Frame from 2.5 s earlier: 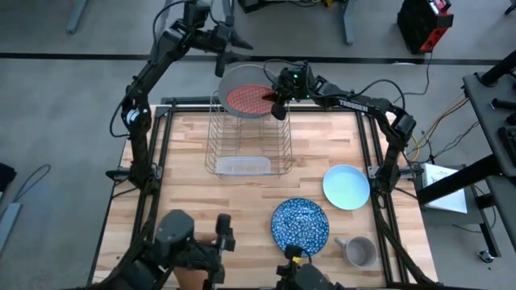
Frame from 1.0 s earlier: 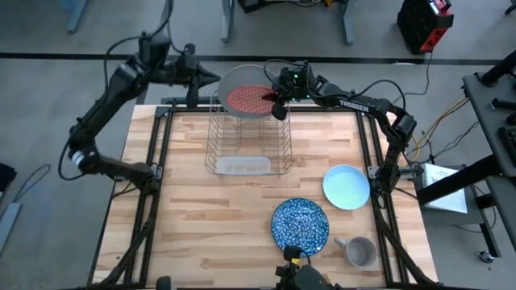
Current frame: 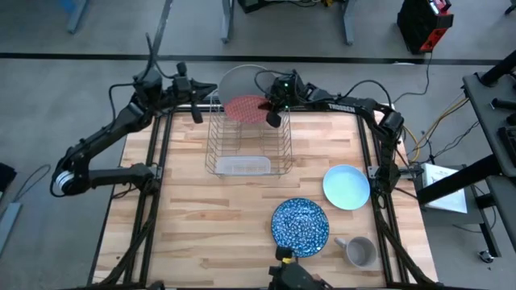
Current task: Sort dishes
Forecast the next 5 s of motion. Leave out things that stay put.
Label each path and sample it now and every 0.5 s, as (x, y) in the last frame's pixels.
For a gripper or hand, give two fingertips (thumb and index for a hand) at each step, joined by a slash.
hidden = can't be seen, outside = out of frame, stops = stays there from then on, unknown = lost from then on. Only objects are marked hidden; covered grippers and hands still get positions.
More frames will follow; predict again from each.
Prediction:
left gripper: (218, 87)/(218, 85) (221, 87)/(221, 85) (224, 87)/(224, 85) (229, 87)/(229, 85) (233, 97)/(233, 96) (241, 123)/(241, 121) (247, 145)/(247, 143) (252, 172)/(253, 170) (259, 194)/(259, 193) (268, 209)/(268, 207) (274, 222)/(274, 221)
right gripper: (258, 107)/(260, 105) (261, 104)/(263, 100) (265, 100)/(266, 96) (270, 101)/(273, 95) (283, 114)/(285, 107) (298, 139)/(299, 133) (305, 164)/(306, 158) (309, 184)/(309, 178) (310, 196)/(310, 189) (310, 201)/(310, 194) (308, 202)/(308, 195)

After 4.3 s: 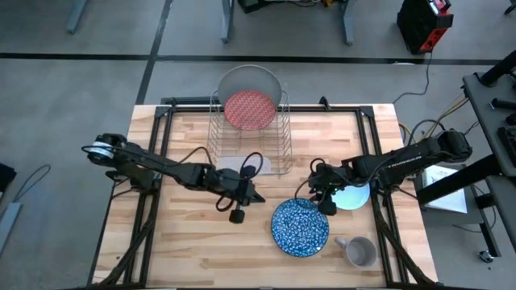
left gripper: (265, 201)/(265, 200) (272, 220)/(272, 218) (277, 226)/(277, 225) (277, 224)/(277, 223) (277, 220)/(277, 218) (278, 215)/(278, 214) (278, 215)/(278, 214) (276, 222)/(276, 220) (276, 220)/(276, 218) (276, 217)/(275, 215) (276, 209)/(274, 208)
right gripper: (310, 201)/(310, 193) (310, 201)/(310, 194) (306, 204)/(305, 197) (308, 205)/(307, 199) (308, 205)/(307, 198) (304, 202)/(304, 196) (303, 198)/(303, 194) (304, 196)/(303, 192) (310, 198)/(308, 193) (315, 200)/(314, 194) (310, 188)/(309, 184)

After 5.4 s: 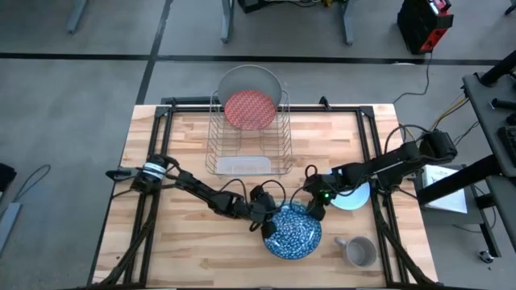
left gripper: (282, 210)/(281, 208) (283, 209)/(281, 207) (283, 208)/(281, 205) (279, 213)/(278, 211) (276, 223)/(275, 221) (274, 224)/(274, 222) (272, 225)/(272, 222) (274, 225)/(274, 223) (277, 225)/(277, 223) (280, 222)/(279, 220) (281, 217)/(280, 216)
right gripper: (303, 192)/(302, 188) (301, 193)/(300, 189) (302, 193)/(301, 188) (302, 194)/(302, 190) (304, 205)/(303, 196) (311, 204)/(309, 189) (318, 204)/(316, 182) (316, 206)/(314, 184) (311, 211)/(309, 188) (304, 215)/(302, 193) (302, 212)/(301, 191)

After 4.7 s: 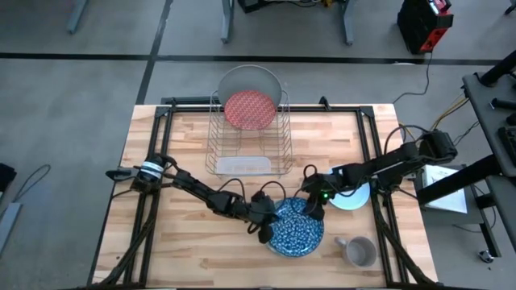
left gripper: (280, 219)/(279, 217) (282, 216)/(281, 214) (279, 222)/(278, 220) (278, 224)/(277, 223) (273, 223)/(273, 221) (269, 224)/(270, 214) (266, 228)/(268, 209) (271, 230)/(273, 212) (276, 225)/(276, 212) (280, 220)/(278, 211) (276, 209)/(274, 205)
right gripper: (302, 214)/(301, 192) (302, 211)/(301, 190) (307, 209)/(306, 188) (306, 206)/(306, 191) (306, 204)/(307, 193) (309, 204)/(310, 196) (312, 204)/(313, 198) (308, 204)/(309, 198) (305, 202)/(306, 197) (302, 200)/(304, 195) (299, 197)/(301, 193)

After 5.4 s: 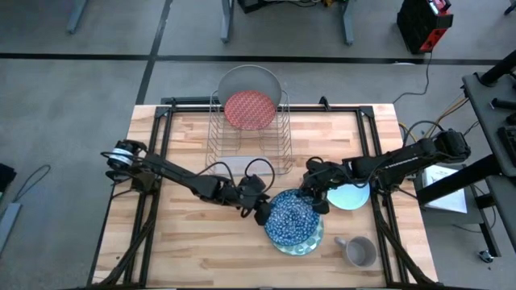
dark blue speckled plate: (292, 217) (290, 213) (293, 209) (296, 182) (300, 154) (270, 93) (254, 96) (253, 101) (252, 105) (251, 110) (249, 113)
left gripper: (276, 206)/(273, 202) (277, 208)/(275, 204) (282, 202)/(279, 200) (278, 182)/(275, 179) (273, 162)/(272, 158) (257, 118)/(255, 107) (243, 94)/(241, 83) (242, 87)/(240, 77) (241, 80)/(238, 71) (241, 76)/(237, 68) (241, 76)/(237, 68)
right gripper: (297, 195)/(299, 192) (293, 193)/(296, 188) (302, 195)/(303, 191) (306, 171)/(308, 168) (310, 147)/(314, 144) (279, 89)/(282, 86) (262, 92)/(265, 89) (261, 96)/(264, 93) (261, 101)/(263, 98) (259, 106)/(261, 102) (256, 109)/(259, 106)

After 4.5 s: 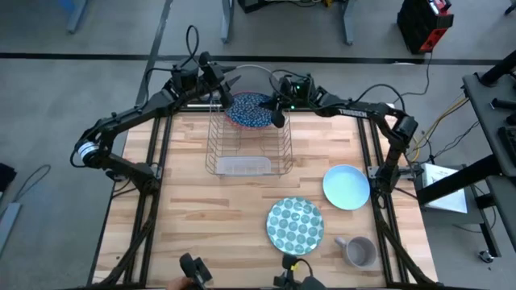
dark blue speckled plate: (251, 110) (249, 113) (250, 116) (251, 116) (251, 116) (249, 122) stops
left gripper: (241, 76)/(237, 68) (241, 76)/(237, 68) (241, 76)/(237, 68) (243, 78)/(239, 70) (245, 81)/(241, 72) (245, 82)/(241, 73) (247, 91)/(245, 82) (255, 133)/(256, 123) (258, 171)/(261, 161) (257, 206)/(259, 198) (264, 227)/(265, 218)
right gripper: (259, 106)/(261, 102) (256, 109)/(259, 106) (257, 111)/(260, 109) (258, 112)/(260, 109) (259, 111)/(261, 108) (261, 111)/(264, 103) (271, 113)/(274, 104) (291, 133)/(293, 125) (305, 161)/(306, 153) (305, 188)/(307, 180) (303, 201)/(305, 190)
hand on the left: (190, 287)/(190, 279) (190, 287)/(191, 279) (191, 287)/(192, 278) (195, 285)/(195, 275) (199, 283)/(198, 272) (200, 284)/(199, 273) (202, 287)/(202, 278) outside outside outside outside

